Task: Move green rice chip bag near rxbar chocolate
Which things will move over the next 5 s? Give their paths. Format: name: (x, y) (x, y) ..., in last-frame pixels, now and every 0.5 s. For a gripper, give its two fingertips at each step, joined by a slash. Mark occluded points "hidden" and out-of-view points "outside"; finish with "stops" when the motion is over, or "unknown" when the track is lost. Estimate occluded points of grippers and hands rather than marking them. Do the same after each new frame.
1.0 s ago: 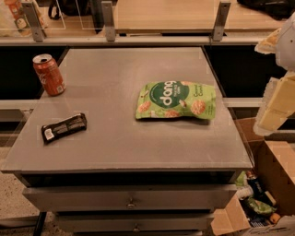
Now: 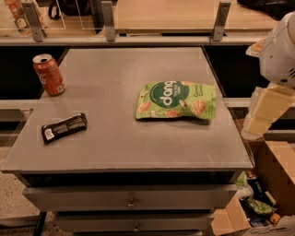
green rice chip bag: (176, 100) (176, 100) (176, 100) (176, 100) (176, 100) (176, 99) (174, 97) (172, 90) (170, 85) (167, 86) (156, 89)
robot gripper: (248, 136)/(248, 53) (228, 139)/(229, 63) (211, 142)/(217, 73) (205, 139)/(213, 74) (199, 136)/(209, 74) (198, 127)/(207, 73) (199, 111)/(203, 79) (197, 102)/(197, 85) (195, 94)/(194, 84) (189, 93)/(189, 84) (179, 95)/(179, 87)

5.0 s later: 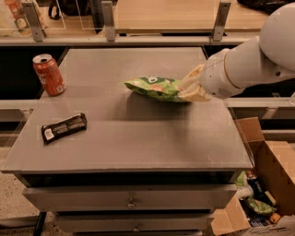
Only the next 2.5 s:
green rice chip bag: (156, 89) (136, 98) (119, 106) (107, 111) (99, 114) (104, 126)
black rxbar chocolate bar: (64, 128) (64, 128) (64, 128) (63, 129) (58, 132) (58, 132)
robot gripper: (179, 95)/(179, 87) (162, 103)/(161, 94) (147, 110)/(146, 100) (136, 115)/(134, 106) (129, 120)/(127, 111) (131, 129)/(128, 104)

